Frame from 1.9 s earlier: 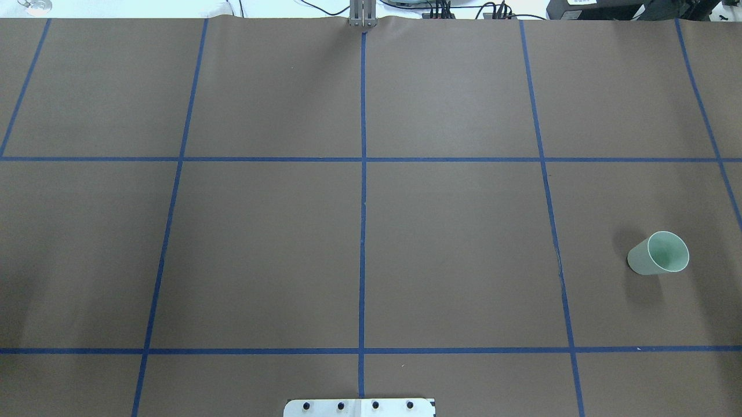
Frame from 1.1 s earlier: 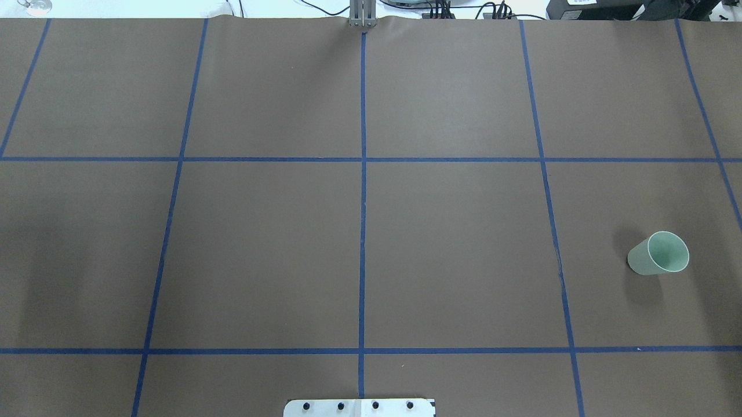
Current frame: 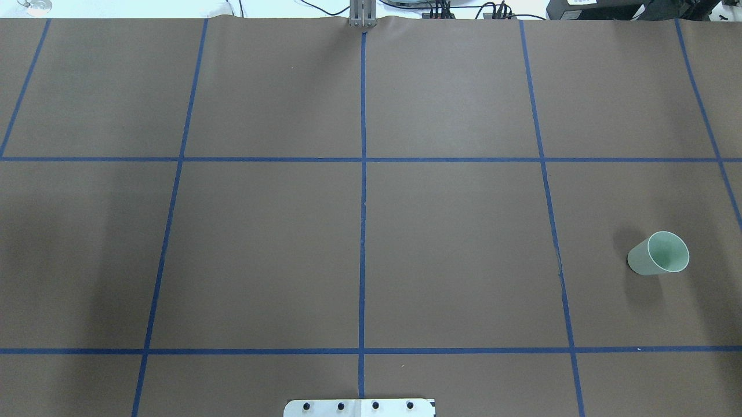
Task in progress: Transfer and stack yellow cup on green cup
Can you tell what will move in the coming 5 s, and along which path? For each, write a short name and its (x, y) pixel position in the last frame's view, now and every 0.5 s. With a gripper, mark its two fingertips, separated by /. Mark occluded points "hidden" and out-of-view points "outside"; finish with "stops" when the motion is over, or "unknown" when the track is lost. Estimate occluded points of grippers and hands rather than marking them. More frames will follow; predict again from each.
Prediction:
yellow cup: hidden hidden (57, 15) (142, 50) (235, 112) (305, 156) (330, 164) (334, 165) (335, 168) stops
robot's left gripper: outside outside outside (163, 29)/(187, 53) (239, 104)/(252, 136) (317, 147)/(326, 183) (336, 154)/(346, 190) (338, 154)/(347, 191) (341, 157)/(350, 195) stops
robot's right gripper: outside outside outside outside (659, 95)/(697, 90) (528, 87)/(570, 92) (425, 122)/(473, 131) (353, 156)/(408, 165) (339, 172)/(391, 179) (339, 175)/(387, 180) (340, 178)/(381, 182)

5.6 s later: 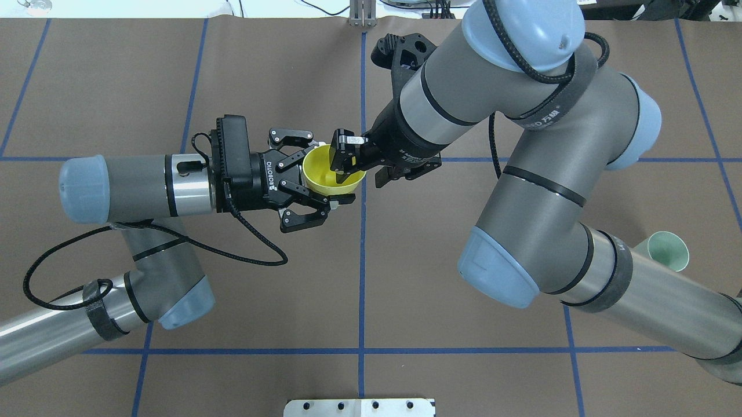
yellow cup: (333, 173) (331, 174) (330, 175) (330, 174) (331, 173) (337, 171) (343, 169) (382, 145) (429, 117) (492, 80) (528, 70)
robot's left gripper: (342, 159)/(350, 199) (340, 160)/(347, 200) (338, 161)/(345, 201) (337, 162)/(344, 201) (338, 161)/(346, 200) (337, 156)/(345, 204) (334, 153)/(343, 208) (330, 142)/(343, 196) (304, 115)/(329, 160) (240, 102)/(272, 132) (134, 103)/(171, 129)
robot's right gripper: (339, 178)/(377, 182) (346, 182)/(367, 184) (345, 185)/(368, 187) (353, 187)/(361, 187) (354, 187)/(362, 188) (358, 179)/(364, 180) (367, 170)/(369, 170) (397, 158)/(399, 158) (455, 115)/(456, 115) (516, 84)/(518, 84) (552, 72)/(554, 72)

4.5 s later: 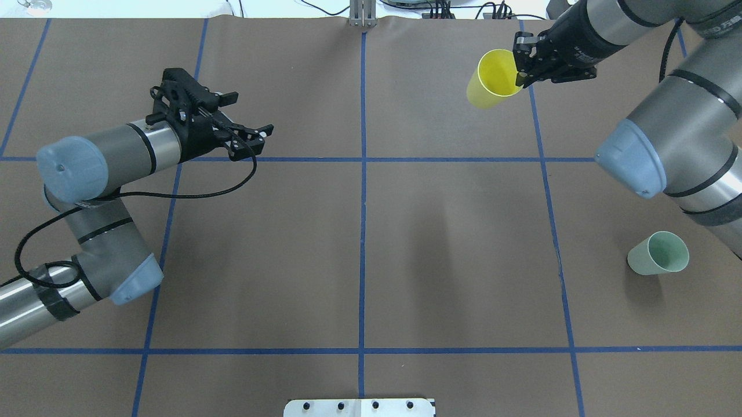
yellow cup: (495, 79) (529, 70) (565, 74) (613, 89) (676, 158) (691, 206) (697, 231) (694, 236) (692, 241) (689, 244) (671, 251)
robot's left gripper: (236, 101)/(268, 131) (129, 104)/(167, 130) outside/(37, 126) outside outside outside outside outside stops
robot's right gripper: (518, 83)/(520, 83) (553, 72)/(555, 72) (586, 71)/(588, 72) (640, 91)/(642, 91) (711, 161)/(713, 161) (735, 214)/(737, 214) (713, 232)/(715, 232) (712, 238)/(713, 238) (718, 240)/(720, 240) (717, 240)/(720, 240) (699, 238)/(734, 234)

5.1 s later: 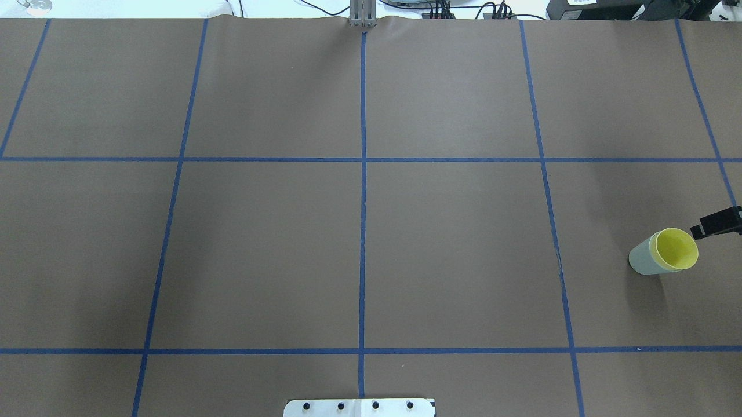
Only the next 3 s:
robot's right gripper: (696, 235)/(735, 231) (701, 198)/outside outside outside outside stops

